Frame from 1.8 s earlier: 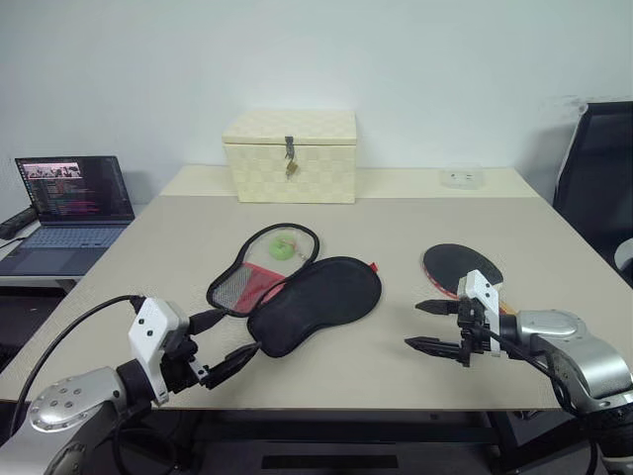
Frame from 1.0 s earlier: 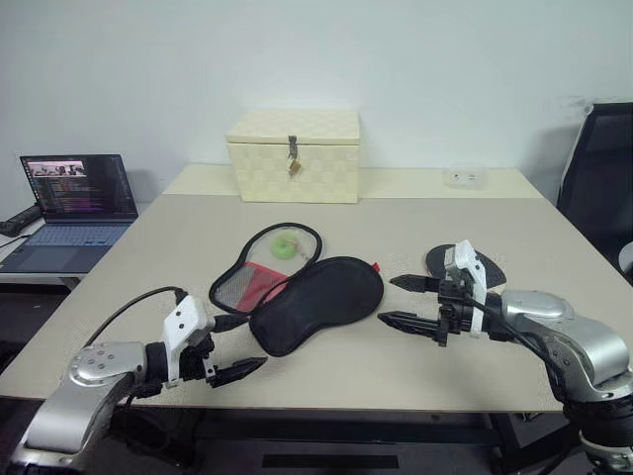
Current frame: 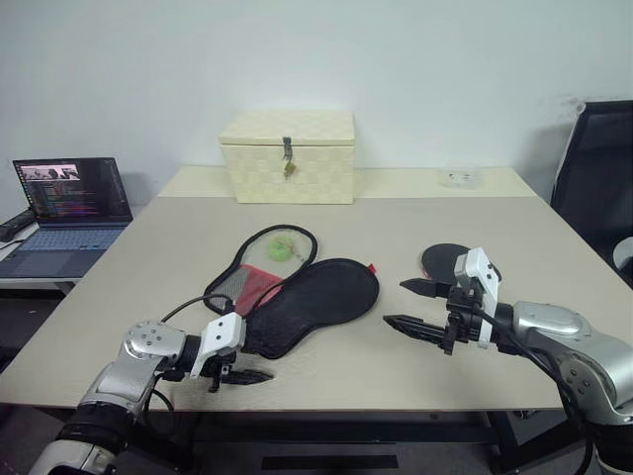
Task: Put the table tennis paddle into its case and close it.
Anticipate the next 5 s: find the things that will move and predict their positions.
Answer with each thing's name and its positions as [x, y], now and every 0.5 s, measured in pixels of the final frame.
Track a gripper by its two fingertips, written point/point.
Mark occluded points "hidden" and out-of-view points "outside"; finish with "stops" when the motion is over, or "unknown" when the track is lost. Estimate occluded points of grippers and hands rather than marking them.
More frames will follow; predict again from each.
black and red paddle case: [290, 290] [315, 297] [323, 296] [325, 293] [323, 293] [318, 293] [335, 291] [342, 294] stops
green zipper charm: [280, 248] [291, 251] [291, 252] [290, 252] [288, 252] [283, 252] [295, 254] [303, 256] stops
left gripper: [265, 348]/[274, 377] [329, 350]/[333, 363] [364, 358]/[367, 362] [315, 329]/[325, 344] [274, 304]/[288, 328] [266, 299]/[281, 323] [273, 297]/[287, 321] [277, 294]/[290, 319] [279, 294]/[293, 319] [282, 294]/[295, 319] [284, 293]/[296, 319]
right gripper: [399, 284]/[383, 318] [411, 278]/[393, 311] [420, 277]/[401, 309] [416, 286]/[394, 309] [393, 293]/[371, 309] [360, 294]/[342, 310] [378, 297]/[374, 301] [383, 295]/[379, 298] [443, 281]/[430, 293] [492, 278]/[471, 295] [495, 289]/[479, 302]

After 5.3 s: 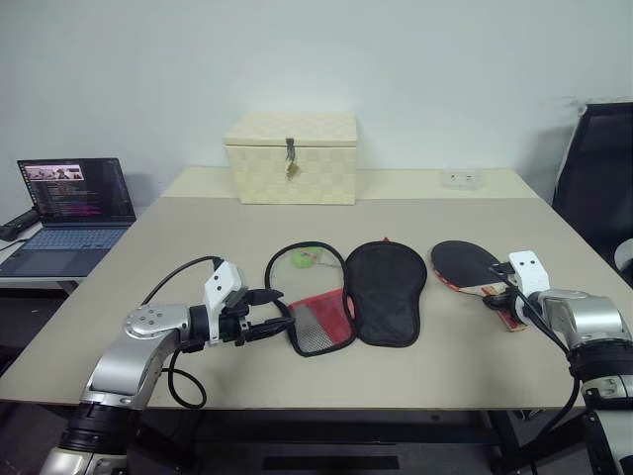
black and red paddle case: [344, 296] [338, 296] [344, 296] [341, 296] [343, 296] [343, 295] [342, 295] [347, 295] [360, 294] [372, 285] [386, 289]
table tennis paddle: [474, 275] [436, 215] [386, 266] [382, 275] [383, 279] [383, 280] [383, 281] [388, 282] [402, 284] [394, 282] [387, 281]
green zipper charm: [304, 256] [297, 256] [304, 256] [301, 256] [301, 256] [302, 256] [303, 255] [310, 255] [324, 253] [316, 252] hidden
left gripper: [284, 294]/[296, 320] [278, 293]/[291, 319] [269, 291]/[282, 318] [270, 291]/[282, 318] [269, 291]/[282, 318] [265, 294]/[278, 319] [259, 298]/[272, 320] [273, 300]/[280, 312] [304, 296]/[306, 300] [343, 277]/[344, 281] [361, 273]/[362, 277]
right gripper: [492, 293]/[483, 300] [452, 239]/[442, 246] [399, 287]/[390, 293] [394, 296]/[384, 302] [395, 289]/[377, 308] [395, 279]/[372, 298] [402, 267]/[375, 288] [407, 261]/[382, 286] [411, 261]/[389, 290] [434, 263]/[408, 288] [451, 270]/[422, 286]

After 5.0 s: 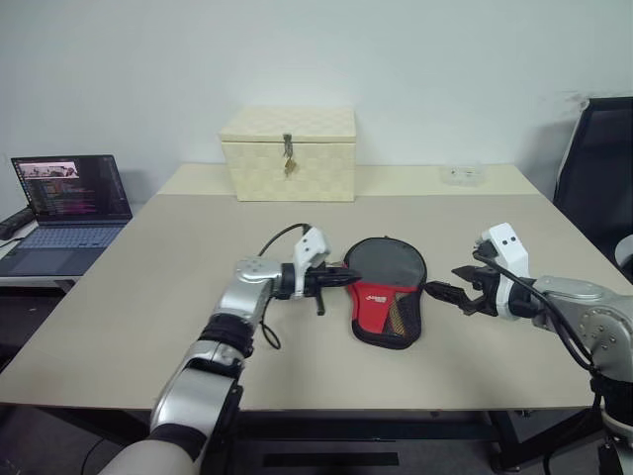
black and red paddle case: [386, 289] [390, 290] [381, 289] [372, 288] [351, 307] [338, 325] [341, 330] [344, 335] stops
table tennis paddle: [387, 281] [391, 282] [382, 281] [373, 280] [352, 298] [339, 313] [341, 318] [344, 322] stops
green zipper charm: hidden [313, 253] [304, 255] [298, 256] [293, 260] [293, 263] [295, 266] [298, 270] [303, 269] stops
left gripper: [361, 273]/[362, 277] [304, 293]/[305, 296] [302, 290]/[303, 293] [299, 293]/[300, 296] [290, 335]/[291, 339] [283, 359]/[284, 363] [278, 347]/[281, 354] [274, 336]/[278, 344] [264, 284]/[282, 303] [275, 264]/[298, 284] [295, 272]/[306, 282]
right gripper: [451, 270]/[422, 286] [441, 285]/[410, 293] [423, 291]/[394, 302] [393, 294]/[383, 301] [366, 319]/[359, 323] [350, 329]/[342, 336] [351, 310]/[336, 326] [352, 292]/[330, 316] [343, 295]/[319, 317] stops

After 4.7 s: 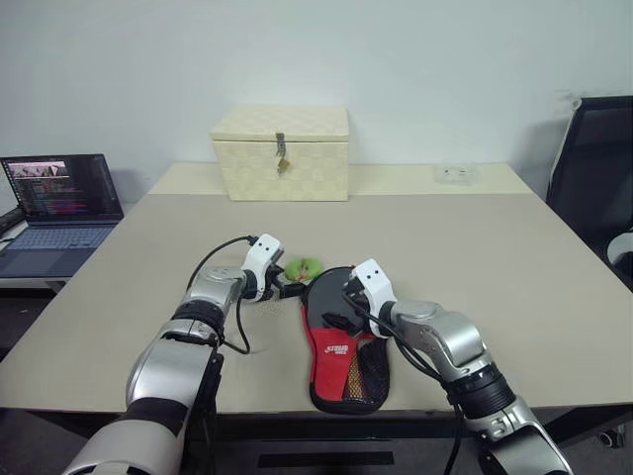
table tennis paddle: [347, 323] [347, 322] [351, 322] [352, 323] [356, 326] [354, 327] [355, 326] [356, 326] stops
green zipper charm: [303, 269] [310, 268] [314, 254] [354, 250] hidden [422, 293] [419, 291] [416, 289] [414, 288] [413, 287] [434, 302]
left gripper: [285, 269]/[307, 288] [302, 274]/[306, 278] [310, 257]/[313, 260] [347, 253]/[350, 255] [390, 271]/[392, 274] [411, 291]/[415, 295] [384, 289]/[390, 302] [356, 286]/[365, 309] [344, 293]/[355, 322] [350, 296]/[359, 326] [357, 298]/[365, 329]
right gripper: [343, 295]/[321, 316] [346, 295]/[325, 316] [352, 301]/[332, 323] [348, 326]/[329, 349] [349, 331]/[330, 353] [347, 332]/[328, 354] [381, 316]/[360, 336] [416, 300]/[392, 318] [434, 292]/[414, 309] [422, 291]/[411, 300] [438, 304]/[433, 309]

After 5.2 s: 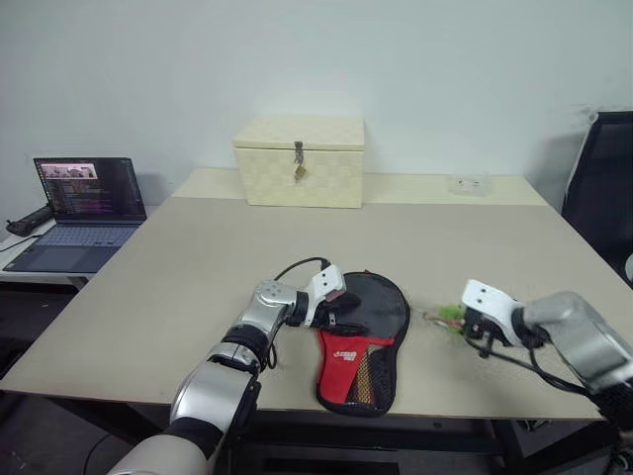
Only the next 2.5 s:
green zipper charm: [455, 318] [427, 396] [412, 452] [384, 456] [379, 443] [374, 430]
left gripper: [360, 299]/[369, 330] [368, 299]/[378, 330] [374, 299]/[384, 330] [369, 298]/[379, 329] [323, 293]/[337, 321] [277, 289]/[295, 313]
right gripper: [461, 319]/[456, 324] [432, 398]/[426, 405] [423, 454]/[417, 461] [397, 443]/[390, 452] [414, 371]/[405, 384] [431, 299]/[419, 317]

